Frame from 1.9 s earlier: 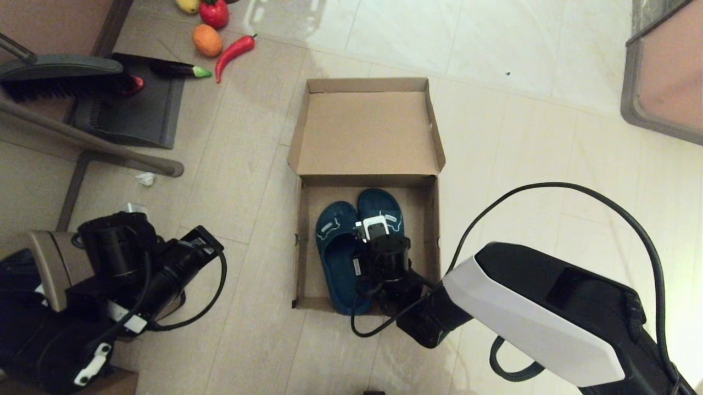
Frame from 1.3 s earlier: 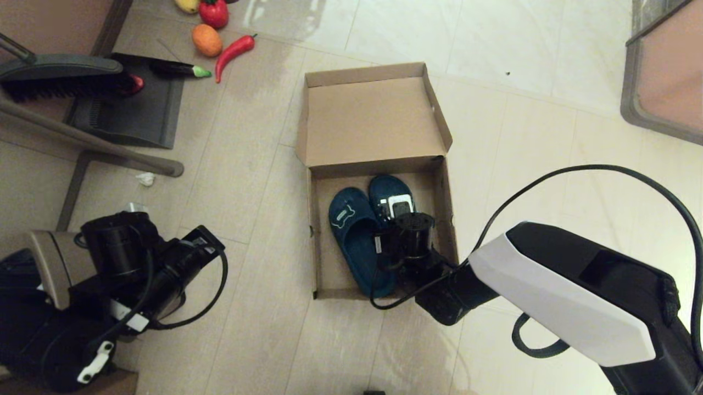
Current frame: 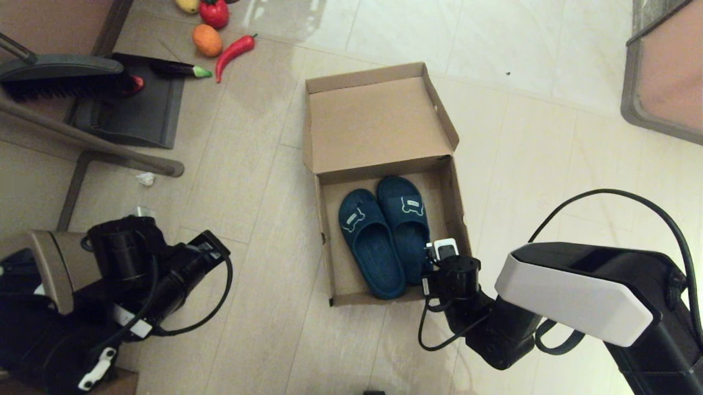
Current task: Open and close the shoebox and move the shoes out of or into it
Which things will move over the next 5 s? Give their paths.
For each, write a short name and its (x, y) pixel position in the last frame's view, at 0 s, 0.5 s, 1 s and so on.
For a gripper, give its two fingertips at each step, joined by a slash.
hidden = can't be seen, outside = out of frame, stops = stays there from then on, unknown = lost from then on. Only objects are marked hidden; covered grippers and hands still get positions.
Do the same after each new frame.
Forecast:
brown cardboard shoebox: (387, 184) (397, 200) (407, 216) stops
dark teal slipper: (371, 244) (378, 258) (385, 273) (388, 279) (388, 279) (388, 279) (388, 279) (386, 278) (382, 269) stops
dark teal slipper: (405, 230) (413, 246) (421, 262) stops
robot's left gripper: (213, 246)/(215, 245) (216, 247)/(217, 246) (223, 250)/(225, 249) (249, 250)/(250, 250) (268, 251)/(270, 251) (283, 254)/(284, 253) (283, 256)/(285, 256) (282, 256)/(283, 255) (283, 258)/(284, 257) (284, 258)/(285, 257) (296, 239)/(297, 238)
robot's right gripper: (426, 263)/(454, 259) (450, 281)/(451, 280) (470, 316)/(472, 315) (474, 312)/(475, 312) (432, 260)/(433, 260) (402, 257)/(403, 257) (396, 271)/(398, 270) (386, 262)/(387, 262) (386, 251)/(387, 251) (392, 265)/(393, 265) (404, 254)/(405, 254)

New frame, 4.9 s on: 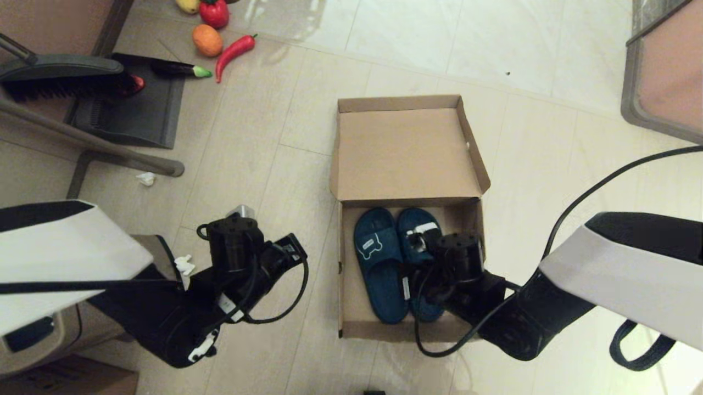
brown cardboard shoebox: (411, 218) (411, 218) (411, 218) (411, 218) (411, 218) (405, 223) (395, 234) (387, 237) stops
dark teal slipper: (380, 264) (380, 264) (380, 264) (380, 264) (380, 264) (375, 270) (362, 279) stops
dark teal slipper: (423, 263) (423, 263) (423, 263) (423, 263) (423, 263) (418, 269) (405, 281) stops
robot's left gripper: (292, 245)/(293, 244) (302, 213)/(303, 213) (294, 195)/(295, 194) (303, 184)/(304, 184) (312, 161)/(313, 160) (320, 165)/(320, 164) (318, 168)/(318, 167) (311, 183)/(312, 182) (310, 204)/(311, 203) (314, 210)/(314, 209) (312, 214)/(312, 213)
robot's right gripper: (400, 262)/(401, 262) (443, 175)/(445, 176) (525, 158)/(526, 159) (497, 170)/(498, 171) (477, 186)/(477, 188) (468, 200)/(469, 201) (464, 220)/(464, 221) (454, 219)/(455, 221) (459, 209)/(460, 210) (457, 200)/(458, 201) (456, 183)/(457, 184)

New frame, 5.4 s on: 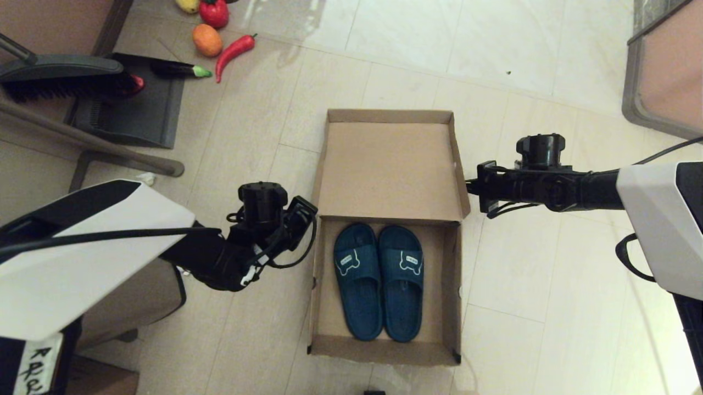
brown cardboard shoebox: (389, 235) (389, 225) (391, 204) (391, 188) (393, 183) (400, 187) (405, 195) (408, 205) (409, 230) (406, 269) (401, 267)
dark teal slipper: (358, 281) (358, 275) (363, 271) (366, 265) (368, 261) (367, 260) (367, 259) (368, 258) (368, 258) hidden hidden
dark teal slipper: (401, 283) (401, 277) (405, 270) (409, 263) (410, 259) (410, 259) (410, 259) (410, 258) (410, 258) hidden hidden
robot's left gripper: (312, 216)/(313, 215) (313, 209)/(314, 208) (313, 208)/(314, 207) (314, 208)/(314, 207) (314, 210)/(315, 209) (315, 210)/(315, 209) (319, 210)/(319, 209) (303, 226)/(304, 225) (238, 222)/(239, 221) (216, 174)/(217, 173) (256, 184)/(257, 183)
robot's right gripper: (456, 180)/(456, 182) (455, 178)/(455, 179) (456, 162)/(456, 163) (459, 153)/(459, 154) (466, 138)/(466, 140) (472, 132)/(471, 134) (481, 123)/(480, 125) (489, 130)/(489, 132) (502, 145)/(501, 147) (539, 207)/(538, 210) (550, 159)/(549, 161)

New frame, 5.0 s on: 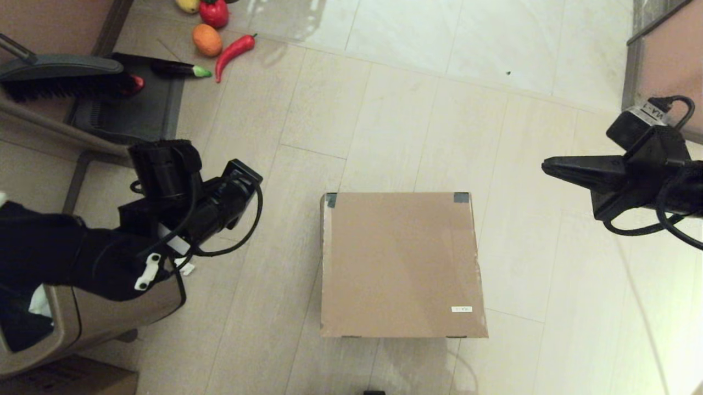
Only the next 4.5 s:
robot's left gripper: (256, 184)/(257, 183) (260, 204)/(261, 203) (267, 228)/(268, 227) (296, 235)/(297, 235) (307, 244)/(308, 244) (232, 256)/(234, 256) (141, 326)/(143, 326) outside outside outside
robot's right gripper: (550, 159)/(549, 161) (488, 234)/(489, 234) (466, 237)/(468, 237) (473, 249)/(475, 248) (486, 246)/(487, 245) (556, 248)/(559, 248) (654, 371)/(656, 370) outside outside outside

